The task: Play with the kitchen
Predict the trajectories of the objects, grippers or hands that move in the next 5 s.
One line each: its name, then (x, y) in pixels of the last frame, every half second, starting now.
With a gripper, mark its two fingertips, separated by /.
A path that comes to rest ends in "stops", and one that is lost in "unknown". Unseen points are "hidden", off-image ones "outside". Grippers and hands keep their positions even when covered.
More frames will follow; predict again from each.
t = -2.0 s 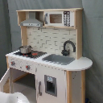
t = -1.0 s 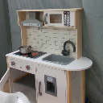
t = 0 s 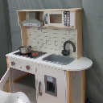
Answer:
white oven door with window: (5, 91) (5, 91) (5, 91) (5, 91) (5, 91) (5, 91) (5, 91) (6, 92) (9, 92) (15, 91) (19, 90)
robot gripper: outside outside outside outside outside outside outside outside (6, 85)/(6, 96) (16, 83)/(16, 94) (24, 82)/(23, 92)

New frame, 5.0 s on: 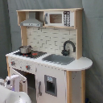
white oven door with window: (19, 90) (21, 89) (22, 88) (23, 88) stops
robot gripper: (24, 82)/(23, 92) (27, 80)/(26, 90) (27, 77)/(26, 87) (27, 75)/(26, 85) (24, 72)/(24, 82) (21, 68)/(22, 78) (18, 65)/(19, 75) (15, 63)/(18, 72) (12, 60)/(16, 70) (11, 60)/(16, 69) (11, 61)/(17, 68)

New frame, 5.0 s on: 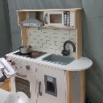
robot gripper: (11, 61)/(17, 68) (10, 62)/(16, 67) (9, 63)/(16, 66) (9, 64)/(16, 66) (9, 64)/(17, 66) (10, 63)/(17, 65) (10, 63)/(18, 65) (11, 63)/(16, 65) (11, 63)/(15, 64) stops

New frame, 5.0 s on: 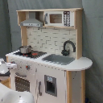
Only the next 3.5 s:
robot gripper: (11, 63)/(14, 64) (11, 63)/(14, 64) (11, 62)/(14, 64) (11, 62)/(14, 65) (11, 62)/(14, 65) (11, 61)/(13, 65) (11, 61)/(13, 66) (11, 61)/(13, 66)

